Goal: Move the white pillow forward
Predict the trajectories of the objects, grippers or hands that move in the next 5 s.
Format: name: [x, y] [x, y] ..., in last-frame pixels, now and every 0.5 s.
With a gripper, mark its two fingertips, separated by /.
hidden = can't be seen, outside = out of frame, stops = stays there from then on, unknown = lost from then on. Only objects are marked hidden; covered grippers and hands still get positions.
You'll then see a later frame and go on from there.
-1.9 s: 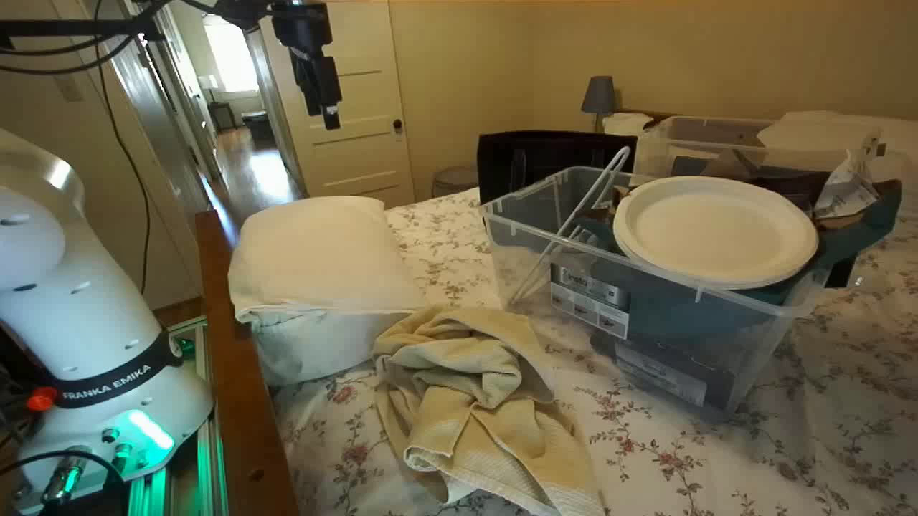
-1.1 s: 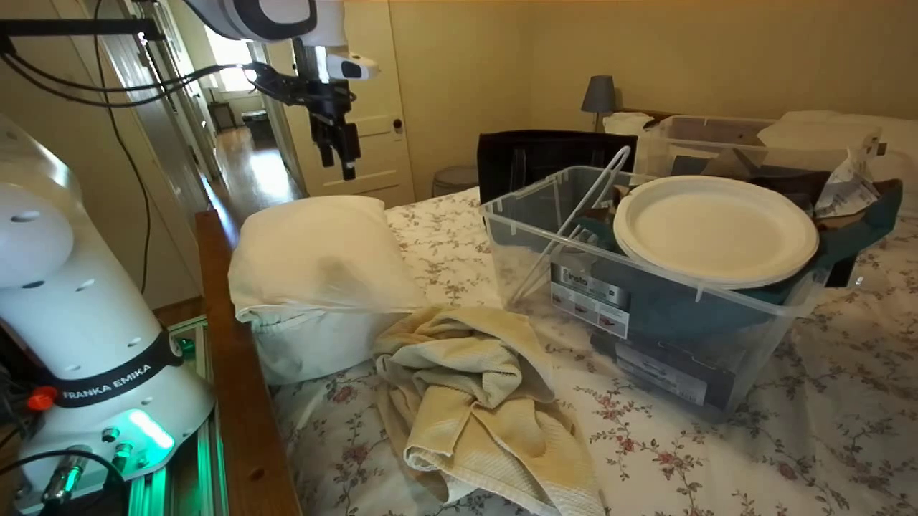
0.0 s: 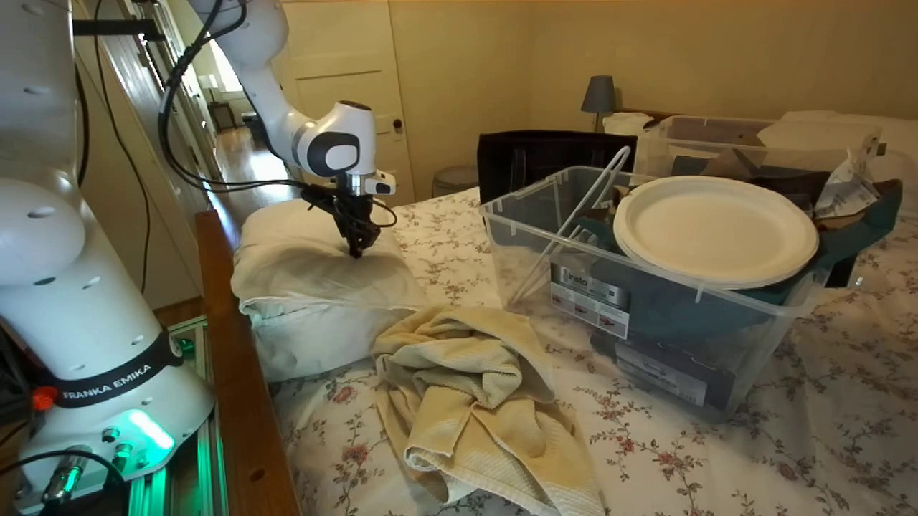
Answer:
white pillow: [323, 288] [322, 288] [322, 288] [321, 288] [321, 288] [321, 289] [321, 289] [320, 288] [320, 284] [325, 266] [322, 232]
gripper: [358, 258]/[354, 255] [359, 247]/[358, 246] [365, 230]/[354, 221] [355, 263]/[347, 242] [358, 266]/[352, 244] [363, 313]/[367, 285] [355, 333]/[362, 306] [356, 331]/[358, 317] [361, 312]/[361, 311] [369, 247]/[368, 246] [353, 167]/[352, 166]

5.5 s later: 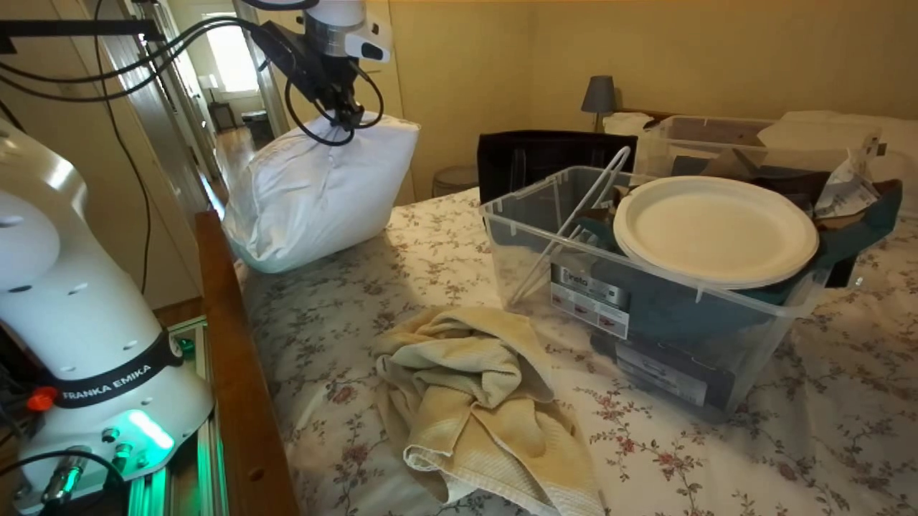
white pillow: [317, 195] [323, 268] [328, 272] [332, 247] [336, 222] [341, 201] [348, 189] [355, 177] [373, 149] [400, 135] [441, 154]
gripper: [336, 129]/[335, 128] [346, 228]/[345, 227] [361, 242]/[360, 241] [361, 216]/[361, 215] [361, 173]/[360, 173] [367, 145]/[366, 145] [368, 149]/[367, 149] [383, 97]/[382, 98] [387, 48]/[386, 49] outside [452, 18]/[451, 19]

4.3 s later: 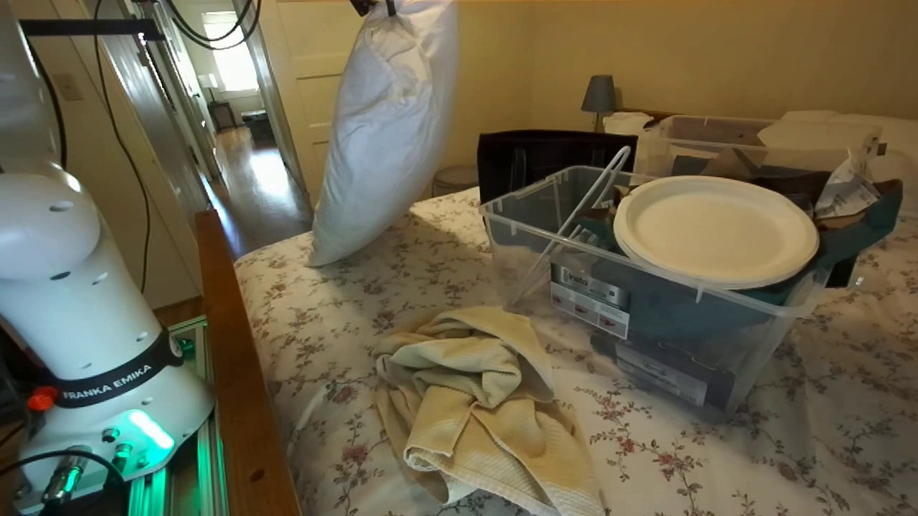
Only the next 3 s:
white pillow: [386, 129] [427, 148] [464, 168] [485, 188] stops
gripper: [396, 15]/[395, 16] outside [487, 49]/[481, 54] [472, 18]/[448, 38] [399, 21]/[364, 32] [391, 69]/[364, 80] [358, 125]/[332, 138]

